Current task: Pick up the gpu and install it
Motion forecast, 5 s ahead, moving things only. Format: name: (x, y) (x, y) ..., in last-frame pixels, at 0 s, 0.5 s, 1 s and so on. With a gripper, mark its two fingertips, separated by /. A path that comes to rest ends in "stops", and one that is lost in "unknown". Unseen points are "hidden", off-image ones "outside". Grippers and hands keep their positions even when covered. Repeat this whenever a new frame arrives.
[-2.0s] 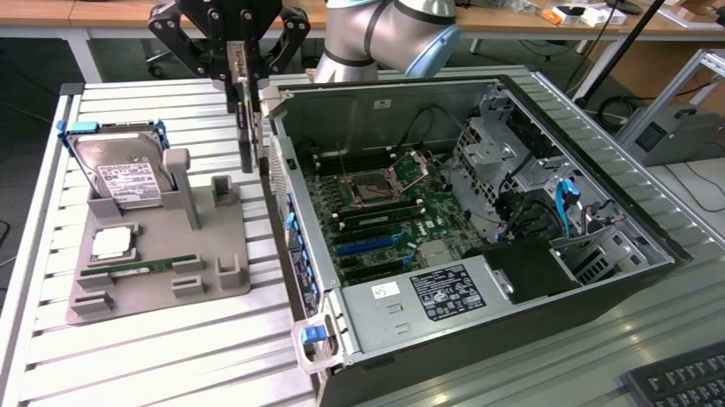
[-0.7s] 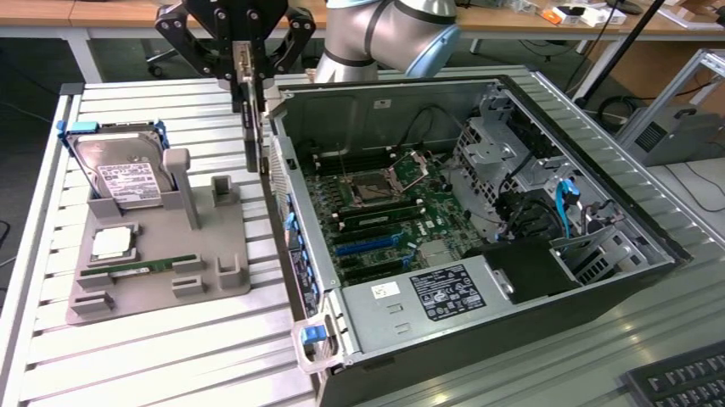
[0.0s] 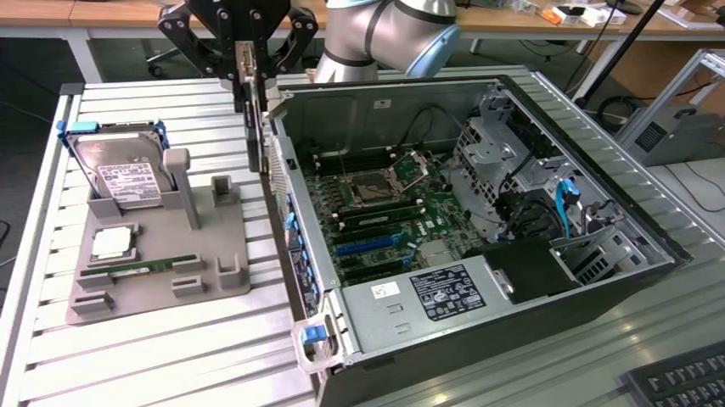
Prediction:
graphics card: (253, 115) (255, 115) (257, 114) (258, 114) (260, 114) (261, 114) (263, 114) (265, 114) stops
gripper: (259, 104)/(242, 104) (261, 104)/(244, 104) (262, 103)/(246, 104) (264, 103)/(247, 104) (265, 103)/(248, 104) (266, 103)/(249, 104) (267, 103)/(251, 104) (270, 103)/(253, 104) stops

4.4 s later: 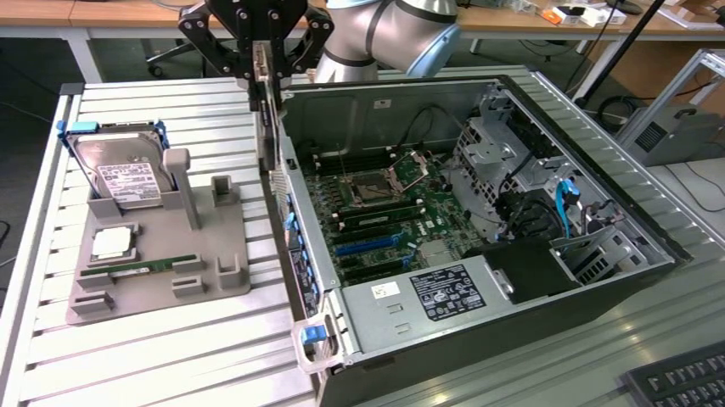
graphics card: (268, 114) (270, 114) (272, 114) (273, 113) (275, 113) (276, 113) (278, 113) (279, 113) stops
gripper: (274, 102)/(257, 103) (275, 102)/(259, 103) (277, 102)/(260, 103) (278, 102)/(262, 103) (279, 102)/(263, 103) (281, 102)/(264, 103) (282, 102)/(266, 103) (284, 102)/(268, 102) stops

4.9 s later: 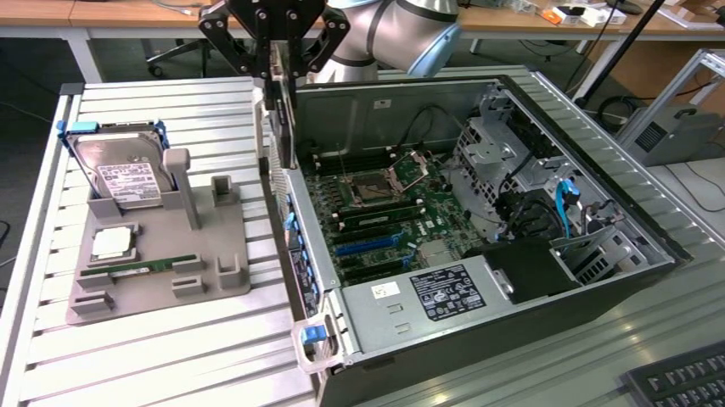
graphics card: (284, 113) (286, 113) (287, 112) (289, 112) (290, 112) (292, 112) (293, 112) (294, 112) (297, 112) (301, 112) (306, 112)
gripper: (288, 101)/(272, 102) (290, 101)/(273, 102) (291, 101)/(275, 102) (292, 101)/(276, 102) (294, 101)/(278, 102) (295, 101)/(279, 102) (297, 101)/(281, 101) (298, 101)/(282, 101) (299, 101)/(283, 101) (301, 100)/(285, 101) (310, 100)/(294, 100)

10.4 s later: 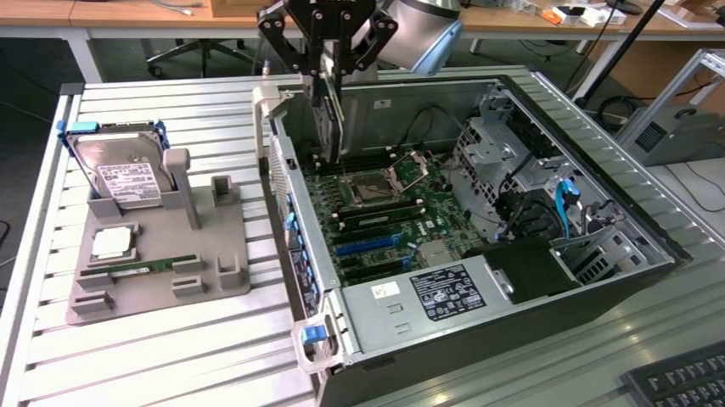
graphics card: (331, 110) (332, 110) (334, 110) (335, 110) (337, 110) (339, 110) (341, 109) (342, 109) stops
gripper: (332, 98)/(317, 99) (333, 98)/(318, 99) (335, 98)/(320, 98) (337, 98)/(322, 98) (338, 97)/(323, 98) (340, 97)/(325, 98) (342, 97)/(327, 98) (343, 97)/(328, 98) stops

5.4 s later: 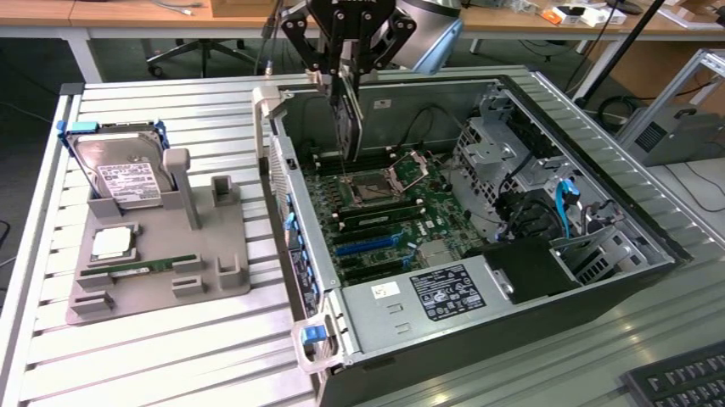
graphics card: (349, 109) (351, 109) (352, 108) (355, 107) (356, 107) (357, 107) (360, 107) (362, 107) stops
gripper: (349, 97)/(334, 97) (351, 97)/(336, 97) (353, 96)/(338, 97) (355, 96)/(340, 97) (357, 96)/(343, 97) (358, 96)/(344, 97) (361, 96)/(346, 96) (362, 96)/(348, 96) stops

